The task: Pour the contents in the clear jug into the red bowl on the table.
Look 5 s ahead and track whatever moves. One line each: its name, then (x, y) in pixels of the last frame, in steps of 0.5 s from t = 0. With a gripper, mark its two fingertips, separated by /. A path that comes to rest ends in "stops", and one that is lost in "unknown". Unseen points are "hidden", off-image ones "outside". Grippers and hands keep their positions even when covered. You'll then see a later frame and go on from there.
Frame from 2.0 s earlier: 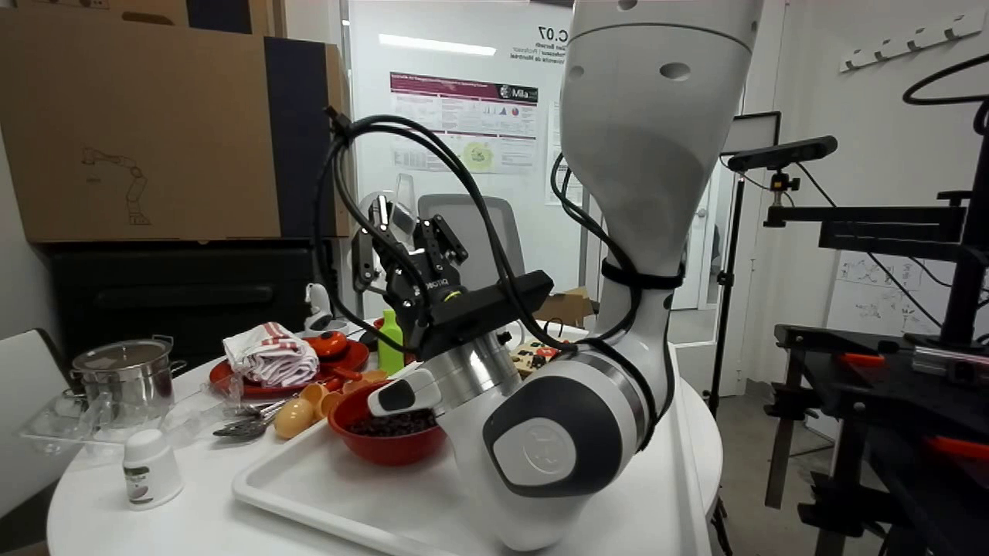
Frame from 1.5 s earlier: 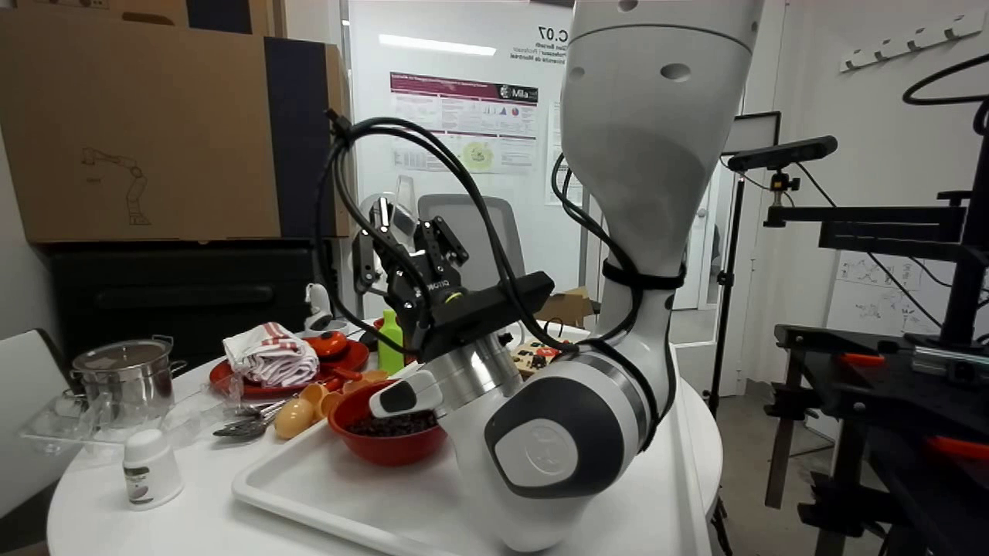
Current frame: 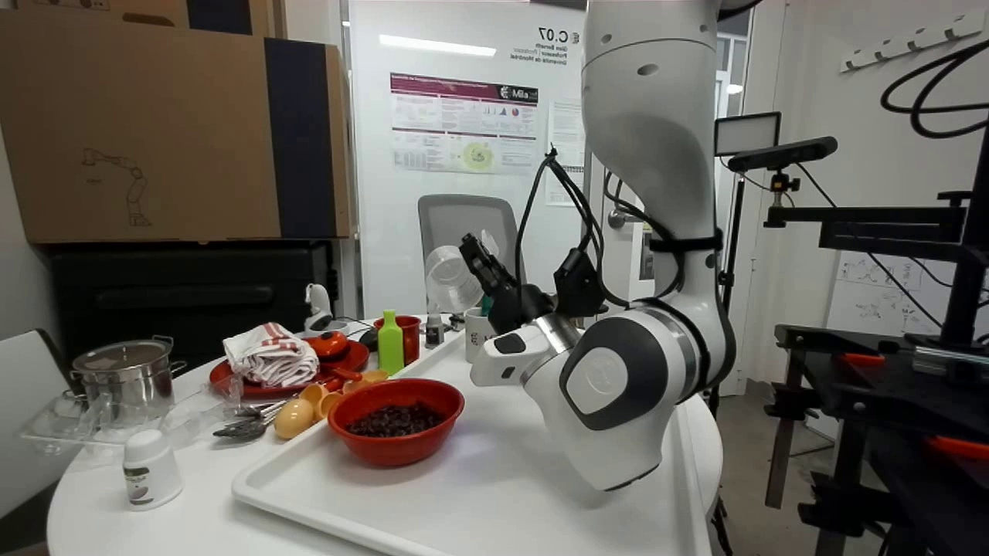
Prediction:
clear plastic measuring jug: (456, 276) (452, 294) (427, 316) (417, 315) (416, 340) (388, 359) (374, 330) (384, 325) (398, 312) (425, 315) (454, 320)
gripper: (465, 231)/(468, 235) (460, 247)/(463, 251) (432, 271)/(435, 276) (429, 275)/(431, 281) (426, 302)/(428, 308) (397, 329)/(400, 336) (391, 309)/(393, 316) (403, 303)/(404, 310) (425, 302)/(425, 308) (460, 289)/(459, 294) (487, 298)/(486, 304)

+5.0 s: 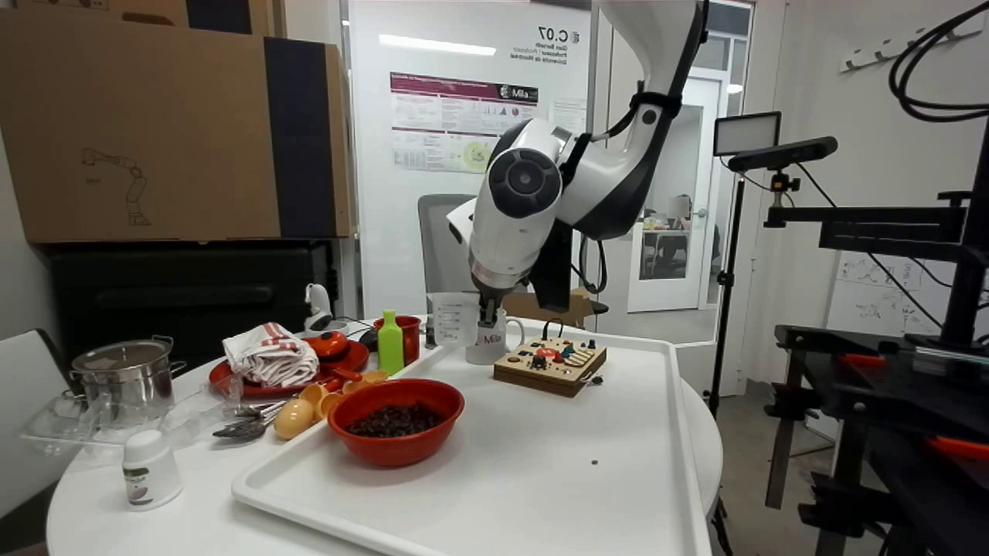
clear plastic measuring jug: (454, 320) (457, 341) (460, 361) (459, 363) (445, 361) stops
gripper: (487, 298)/(486, 304) (487, 320)/(486, 327) (495, 309)/(491, 344) (500, 307)/(494, 355) (487, 304)/(477, 351) (483, 292)/(472, 339) (488, 307)/(481, 355) (489, 316)/(484, 364) (473, 313)/(468, 359) (471, 308)/(470, 350) (452, 301)/(445, 336)

